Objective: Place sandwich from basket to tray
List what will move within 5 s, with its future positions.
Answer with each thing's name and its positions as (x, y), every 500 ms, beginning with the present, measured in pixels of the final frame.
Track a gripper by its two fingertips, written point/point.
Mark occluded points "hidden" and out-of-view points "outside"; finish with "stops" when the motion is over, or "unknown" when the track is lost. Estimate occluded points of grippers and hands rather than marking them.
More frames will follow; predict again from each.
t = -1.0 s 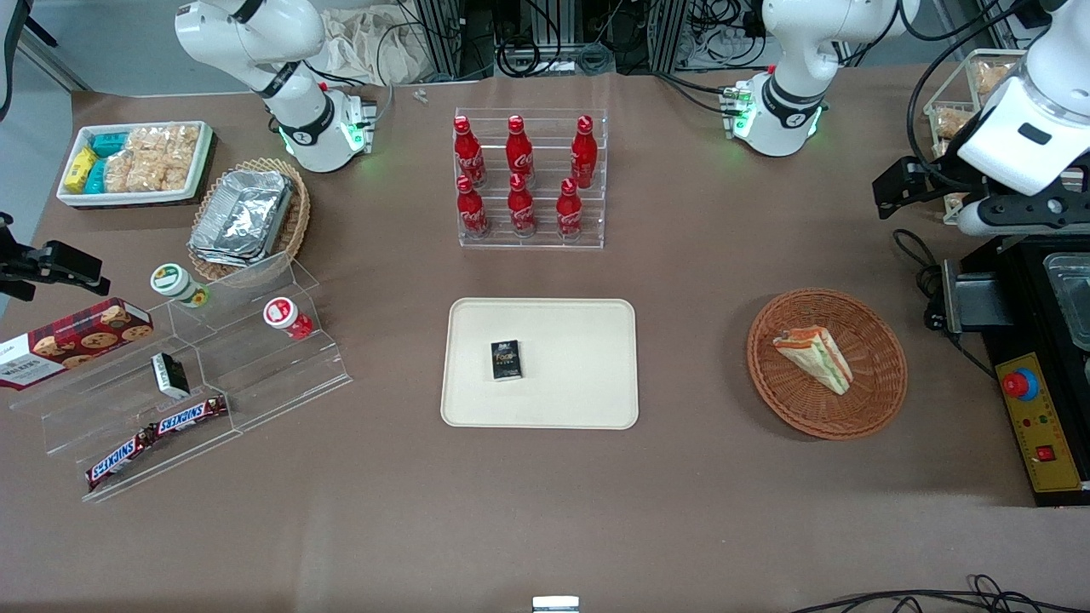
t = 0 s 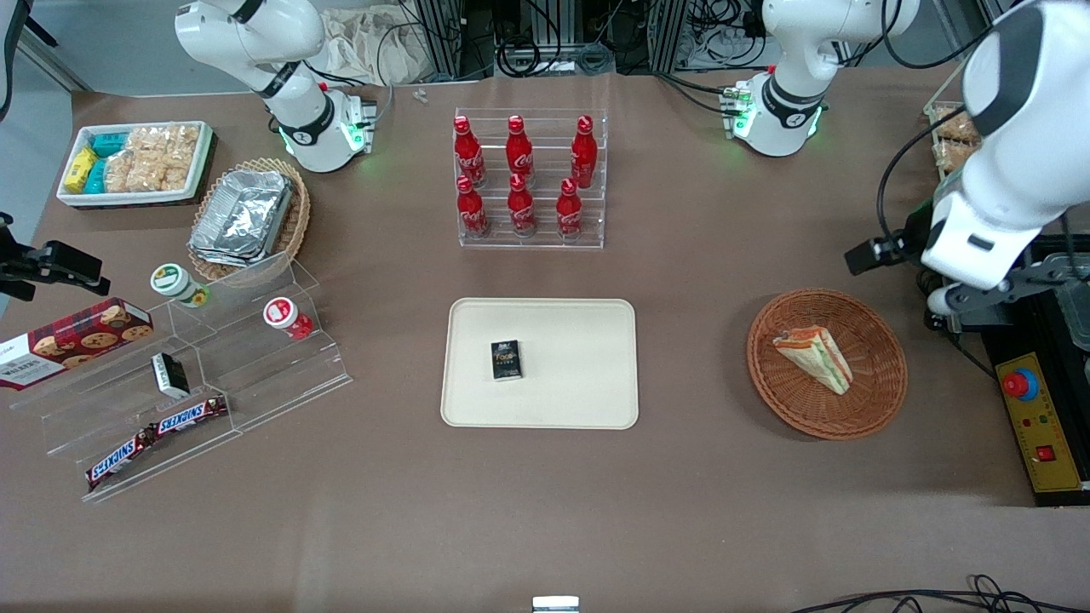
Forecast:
wrapped triangular sandwich: (816, 358) (816, 358) (816, 358) (816, 358) (817, 362) (772, 359) (712, 355) (651, 352) (618, 361) stops
gripper: (857, 278)/(919, 262) (833, 324)/(880, 300) (806, 365)/(838, 334) (794, 370)/(823, 340) (806, 365)/(818, 352) (831, 346)/(842, 336) (743, 316)/(753, 311) (633, 326)/(643, 324) (607, 341)/(617, 341) (603, 350)/(615, 350) (587, 351)/(631, 351)

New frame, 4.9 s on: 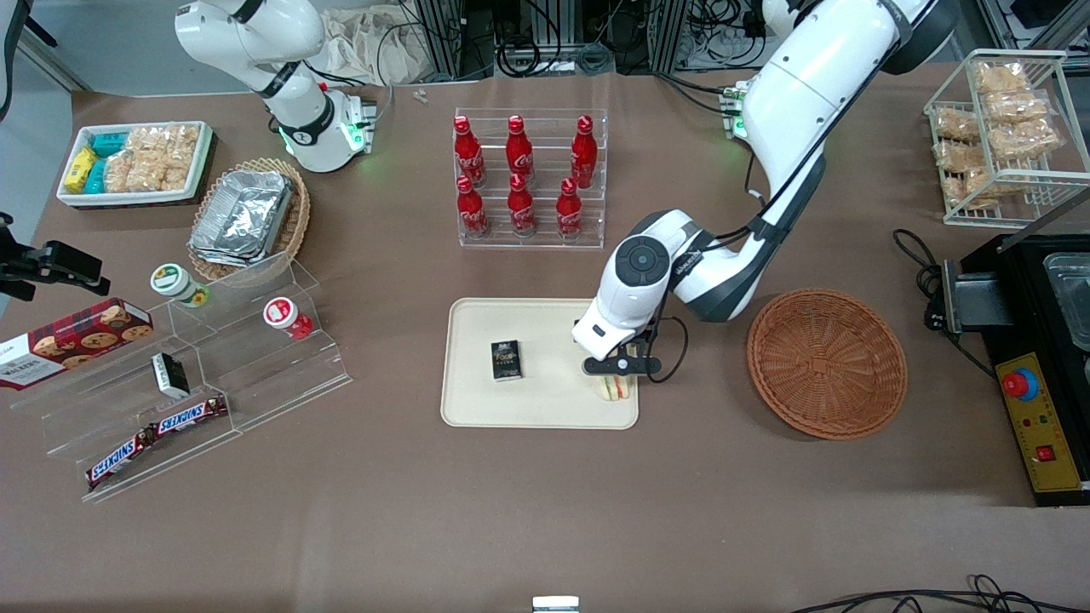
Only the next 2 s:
gripper: (589, 350)/(629, 350) (637, 350)/(691, 343) (751, 315)/(813, 308) (882, 259)/(951, 251) unknown

